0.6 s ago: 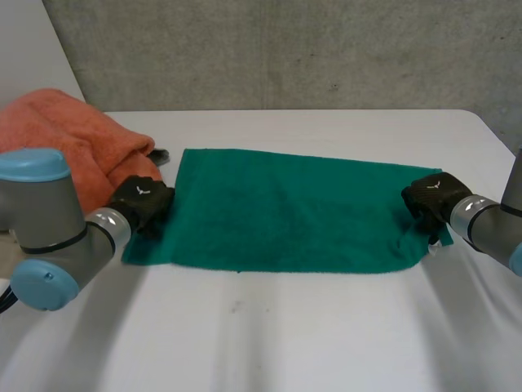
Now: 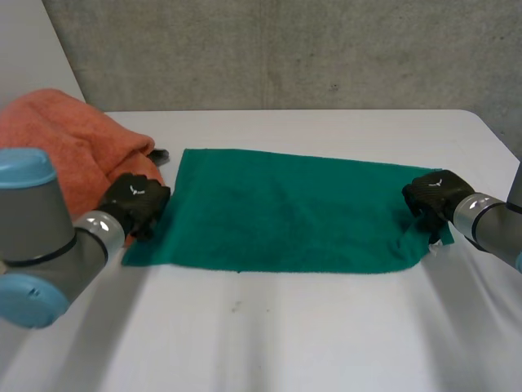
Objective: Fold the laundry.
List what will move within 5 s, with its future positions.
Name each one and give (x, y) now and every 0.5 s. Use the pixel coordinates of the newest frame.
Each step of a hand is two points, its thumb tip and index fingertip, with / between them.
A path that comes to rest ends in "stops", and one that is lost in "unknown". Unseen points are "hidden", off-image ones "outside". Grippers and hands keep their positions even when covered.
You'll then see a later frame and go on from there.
green towel: (292, 214) (295, 213) (297, 212) (297, 212) (297, 212) (296, 212) (290, 209) (291, 211) (293, 194) (293, 163) (311, 235)
left robot hand: (147, 237)/(161, 215) (155, 244)/(168, 223) (160, 248)/(174, 228) (159, 240)/(173, 218) (158, 231)/(172, 208) (157, 223)/(170, 199) (155, 216)/(166, 193) (157, 219)/(168, 197) (163, 207)/(172, 183) (171, 186)/(178, 159) (144, 283)/(162, 259)
right robot hand: (432, 238)/(417, 216) (430, 243)/(412, 222) (428, 243)/(409, 221) (431, 227)/(411, 192) (433, 211)/(413, 163) (435, 204)/(415, 152) (431, 234)/(413, 208) (432, 219)/(416, 199) (431, 195)/(418, 178) (427, 165)/(418, 150) (491, 246)/(466, 228)

